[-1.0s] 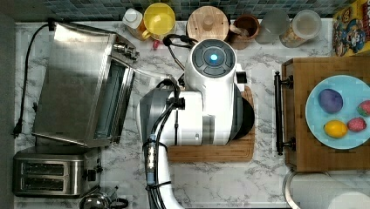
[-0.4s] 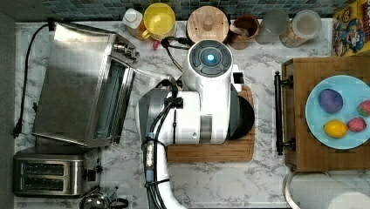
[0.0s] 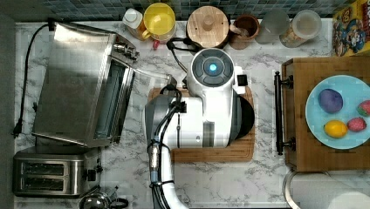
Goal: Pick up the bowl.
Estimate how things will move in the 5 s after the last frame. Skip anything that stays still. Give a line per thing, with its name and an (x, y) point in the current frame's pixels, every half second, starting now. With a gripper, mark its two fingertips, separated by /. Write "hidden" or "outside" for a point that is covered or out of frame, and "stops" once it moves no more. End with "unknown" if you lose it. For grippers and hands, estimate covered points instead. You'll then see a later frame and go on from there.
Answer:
gripper: (207, 96)/(203, 93) (228, 113)/(223, 109) (258, 132)/(246, 120) (261, 139)/(249, 128) (261, 140)/(250, 129) (263, 135)/(252, 124) (258, 139)/(247, 128) (252, 137)/(245, 131) (254, 131)/(250, 128) (251, 133)/(248, 130) (254, 134)/(250, 131)

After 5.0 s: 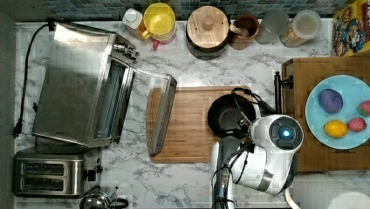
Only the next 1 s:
black bowl: (232, 117) (215, 113) (193, 110)
gripper: (254, 134)/(250, 131) (243, 127)/(239, 124) (221, 122)/(216, 119)

